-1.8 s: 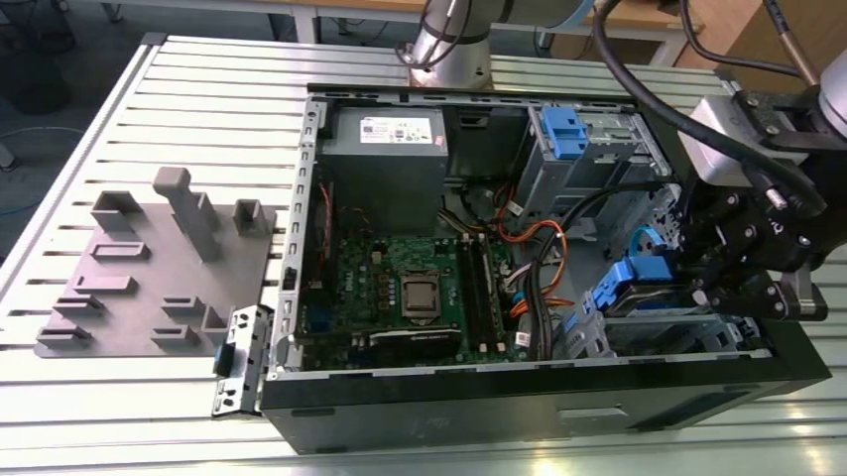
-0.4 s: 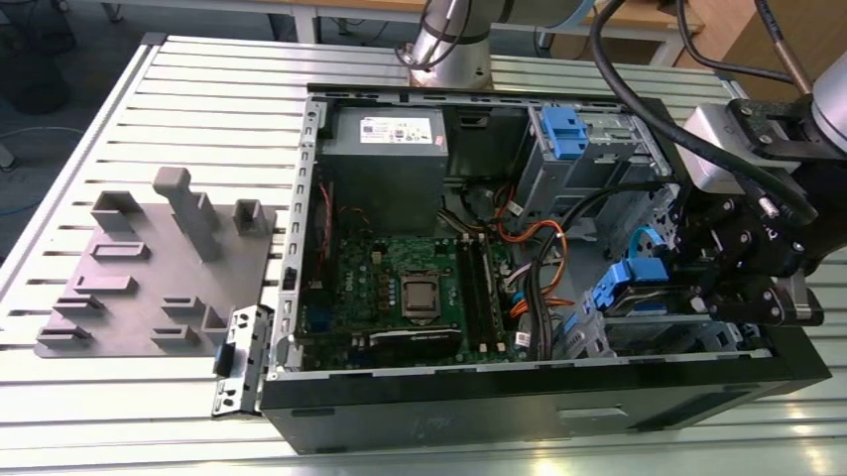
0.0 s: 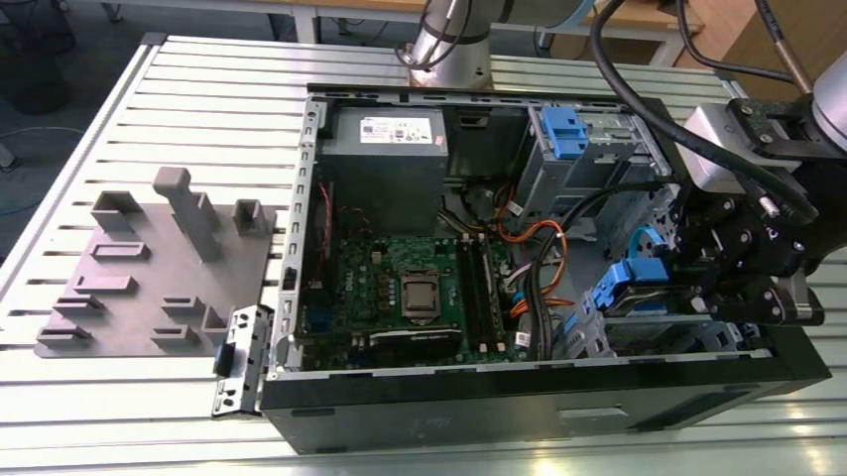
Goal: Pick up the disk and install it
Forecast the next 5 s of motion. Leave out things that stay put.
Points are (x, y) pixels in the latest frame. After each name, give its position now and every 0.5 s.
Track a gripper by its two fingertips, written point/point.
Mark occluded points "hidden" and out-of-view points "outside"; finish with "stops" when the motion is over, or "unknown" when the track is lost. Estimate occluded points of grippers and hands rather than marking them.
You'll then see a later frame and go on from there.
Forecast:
hard disk in blue caddy: (641, 300) (634, 316) (631, 323) stops
black robot gripper: (656, 262)/(664, 292) (655, 258)/(671, 305) (655, 256)/(673, 309) (654, 255)/(671, 307) (652, 255)/(669, 305) (652, 255)/(669, 305) (653, 255)/(670, 305) (654, 254)/(671, 303) (655, 253)/(672, 301) stops

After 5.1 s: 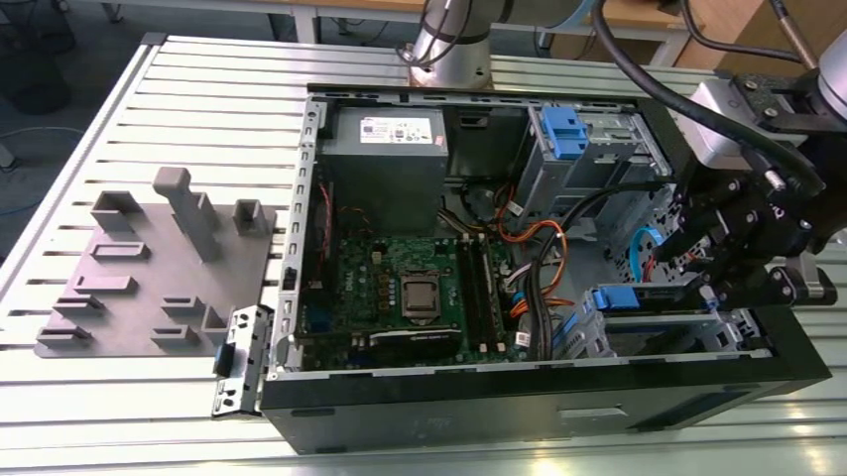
black robot gripper: (656, 250)/(675, 296) (655, 243)/(672, 288) (653, 235)/(670, 279) (653, 230)/(669, 274) (654, 229)/(670, 272) (654, 229)/(670, 272) (655, 230)/(671, 274) (656, 233)/(672, 278) (655, 235)/(671, 279) stops

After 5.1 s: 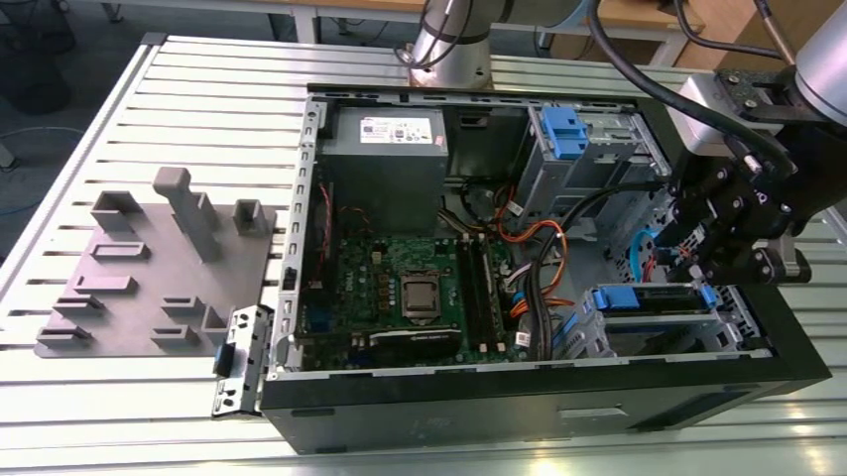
black robot gripper: (654, 241)/(668, 276) (657, 250)/(665, 269) (658, 254)/(663, 266) (658, 254)/(663, 266) (658, 258)/(663, 270) (659, 262)/(664, 274) (659, 267)/(664, 279) (659, 271)/(664, 283) stops

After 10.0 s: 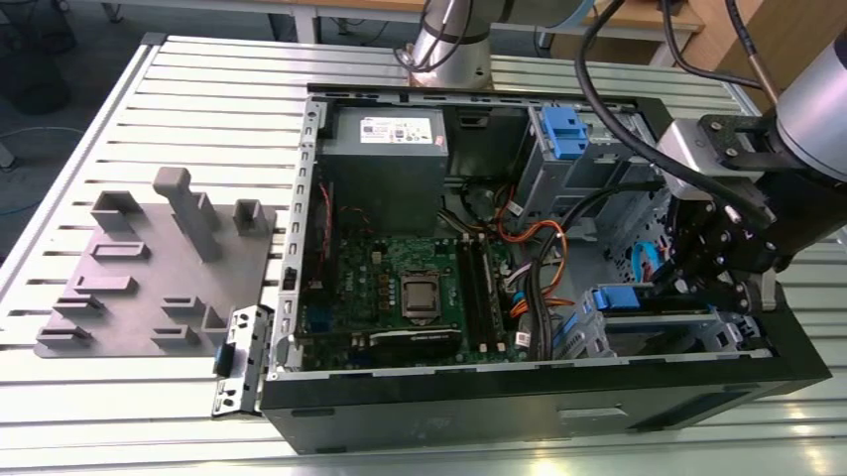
black robot gripper: (651, 278)/(656, 290) (651, 278)/(656, 290) (650, 279)/(655, 291) (650, 279)/(655, 291) (651, 280)/(656, 293) (653, 278)/(659, 291) (659, 271)/(664, 284) (664, 264)/(670, 278) (668, 264)/(673, 278) stops

